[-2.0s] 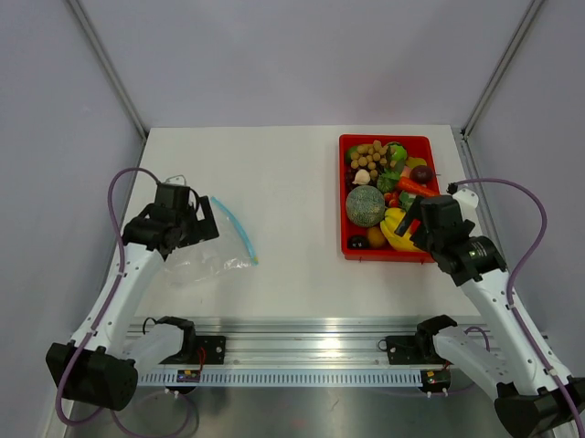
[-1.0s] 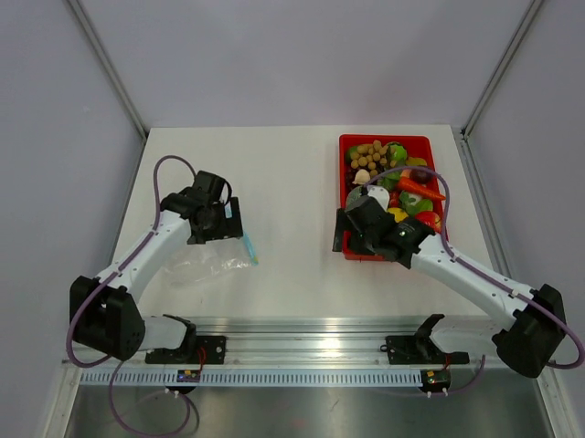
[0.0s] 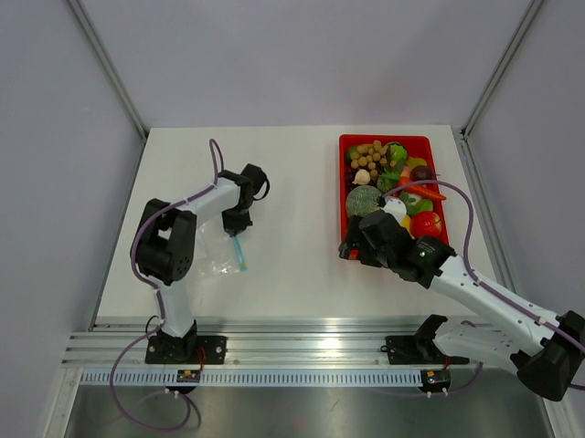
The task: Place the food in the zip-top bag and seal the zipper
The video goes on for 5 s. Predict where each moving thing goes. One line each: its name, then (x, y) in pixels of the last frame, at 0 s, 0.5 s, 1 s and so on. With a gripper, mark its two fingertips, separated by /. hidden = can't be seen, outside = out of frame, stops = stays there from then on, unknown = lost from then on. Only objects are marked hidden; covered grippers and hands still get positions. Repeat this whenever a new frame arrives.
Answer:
clear zip-top bag with blue zipper: (207, 243) (235, 226) (251, 220) (257, 218) (256, 218) (257, 219) (258, 221) (262, 222) (270, 218) (279, 212) (277, 206)
robot's left gripper: (232, 235)/(232, 235) (261, 223)/(261, 223) (272, 223)/(272, 223) (257, 222)/(257, 222) (250, 215)/(250, 215) (250, 217)/(264, 217) (258, 218)/(273, 217) (267, 220)/(278, 220) (272, 221)/(272, 221) (278, 209)/(278, 209) (288, 205)/(288, 205)
robot's right gripper: (341, 247)/(372, 254) (318, 238)/(348, 243) (278, 226)/(303, 232) (295, 225)/(295, 225) (291, 224)/(291, 224) (287, 226)/(287, 226) (286, 228)/(286, 228) (286, 230)/(286, 230) (294, 232)/(294, 232) (307, 220)/(326, 222) (387, 183)/(414, 198)

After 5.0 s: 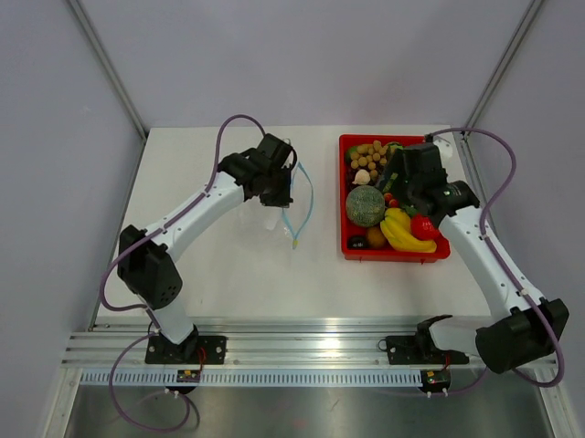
clear zip-top bag with blue zipper: (277, 206) (277, 207) (277, 209) (279, 209) (301, 209) (309, 211) (314, 210) (321, 210) (323, 210) (322, 211) (318, 207)
red tomato: (426, 225) (426, 225) (426, 225) (426, 225) (412, 208) (357, 201) (341, 202) (344, 202) (345, 203) (309, 222) (304, 222)
robot's left gripper: (288, 205)/(288, 205) (289, 206)/(289, 206) (291, 209)/(291, 209) (292, 208)/(292, 208) (316, 207)/(316, 207) (325, 209)/(325, 209) (328, 200)/(328, 200) (331, 202)/(331, 202) (330, 199)/(330, 199) (329, 197)/(329, 197) (323, 200)/(323, 200)
robot's right gripper: (381, 182)/(408, 196) (413, 206)/(439, 224) (418, 212)/(441, 232) (417, 213)/(437, 232) (417, 199)/(439, 219) (340, 187)/(364, 198) (329, 193)/(353, 205) (329, 195)/(354, 207) (334, 190)/(361, 202) (345, 189)/(372, 200) (346, 203)/(366, 211)

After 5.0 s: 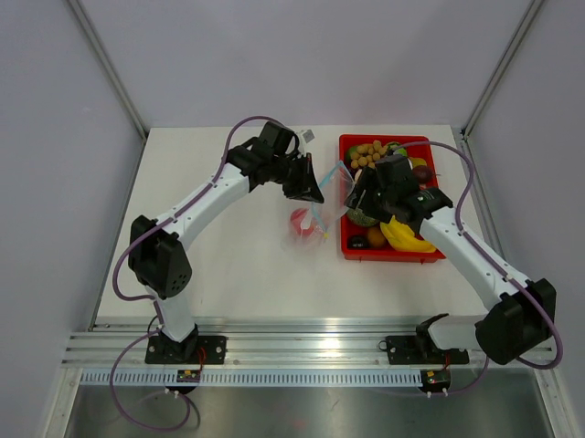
clear zip-top bag with blue zipper: (318, 207) (315, 206) (301, 202) (296, 194) (294, 182) (295, 181) (302, 190) stops
red tomato: (303, 222) (300, 222) (285, 221) (282, 216) (290, 205) stops
white garlic bulb: (362, 177) (362, 177) hidden (362, 177) (362, 177) (362, 178) (366, 174) (346, 161) (309, 203) (291, 211) (289, 213)
robot's left gripper: (323, 200)/(323, 200) (310, 195)/(310, 195) (296, 190)/(296, 190) (295, 191)/(295, 191) (287, 172)/(287, 172) (286, 173)/(286, 173) (299, 186)/(299, 186) (302, 191)/(302, 191) stops
robot's right gripper: (346, 203)/(366, 211) (347, 207)/(347, 207) (333, 197)/(349, 203) (364, 171)/(388, 181) (353, 173)/(376, 180) (357, 178)/(368, 181) (365, 173)/(376, 177) (344, 156)/(355, 160) (310, 176)/(337, 182) (370, 153)/(390, 161) (413, 168)/(438, 183)

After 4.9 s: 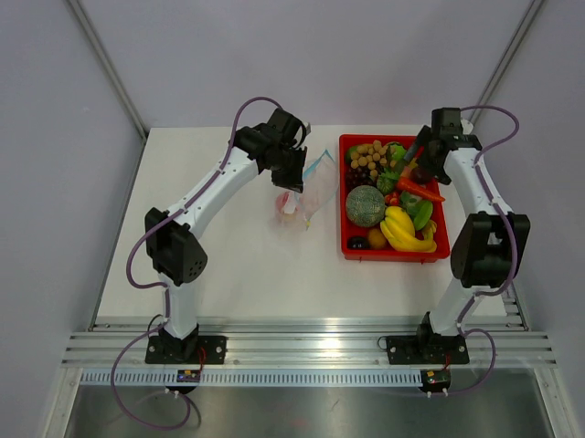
dark purple round fruit: (421, 174) (421, 174) (421, 172) (387, 181) (354, 189) (320, 198) (300, 203) stops
orange carrot with green leaves: (414, 187) (414, 187) (414, 187) hidden hidden hidden (414, 187) (414, 187) (414, 187) (416, 178) (417, 170)
robot's right gripper: (411, 163)/(437, 178) (414, 165)/(437, 182) (415, 168)/(429, 179) (418, 162)/(432, 175) (358, 151)/(376, 159) (310, 183)/(337, 189) (365, 161)/(385, 168) (413, 189)/(427, 209) (417, 182)/(426, 205) (420, 186)/(421, 189) (435, 170)/(435, 170)

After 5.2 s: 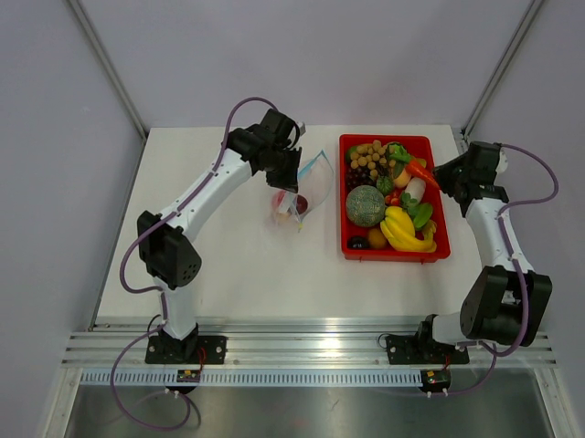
orange carrot with green leaves: (417, 169) (418, 169) (418, 169) (418, 169) (415, 169) (391, 162) (326, 184) (304, 202) stops
robot's right gripper: (433, 170)/(436, 175) (422, 164)/(426, 189) (422, 160)/(420, 185) (423, 167)/(420, 181) (426, 166)/(425, 176) (388, 154)/(395, 162) (325, 174)/(336, 177) (301, 184)/(327, 186) (373, 165)/(384, 169) (421, 204)/(436, 216) (414, 209)/(431, 223)

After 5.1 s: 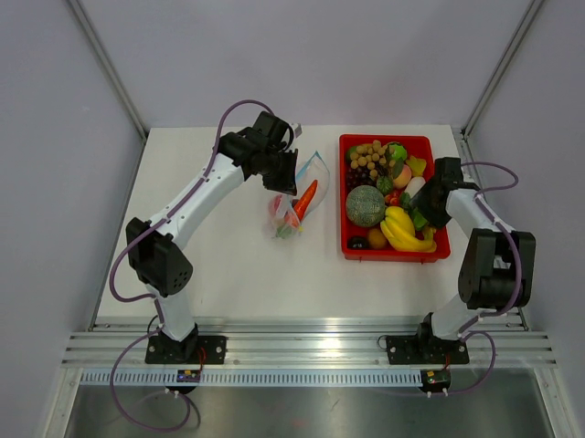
clear zip-top bag with blue zipper: (297, 198) (297, 198) (297, 198) (298, 199) (299, 199) (299, 202) (296, 213) (296, 211) (289, 202) (277, 183) (277, 194)
red tomato: (282, 208) (282, 208) (282, 208) (282, 208) (282, 208) (281, 206) (292, 202) (291, 202) (290, 195) (288, 185) (280, 193)
dark purple round fruit: (293, 207) (293, 207) (293, 207) (293, 207) (293, 207) (293, 207) hidden hidden hidden (288, 203) (282, 212)
orange carrot with green leaves: (302, 205) (302, 205) (303, 206) (303, 206) (303, 206) (299, 211) (292, 215) (292, 214) (285, 205) (271, 186) (263, 196)
green starfruit: (422, 215) (423, 211) (422, 199) (396, 185) (329, 171) (311, 202) (305, 224) (305, 222) (292, 216) (270, 205) (270, 220)
robot's left gripper: (296, 192)/(296, 192) (296, 192)/(296, 192) (296, 193)/(296, 193) (296, 193)/(296, 193) (296, 193)/(296, 193) (295, 193)/(295, 193) (295, 190)/(295, 190) (294, 190)/(294, 190) (285, 187)/(285, 187) (252, 174)/(252, 174) (256, 178)/(256, 178)
robot's right gripper: (413, 210)/(430, 224) (416, 214)/(423, 220) (423, 201)/(433, 208) (404, 180)/(415, 186) (330, 176)/(342, 178) (302, 181)/(326, 183) (328, 183)/(349, 187) (326, 220)/(349, 225) (315, 214)/(315, 214) (307, 199)/(307, 199) (311, 186)/(311, 186)

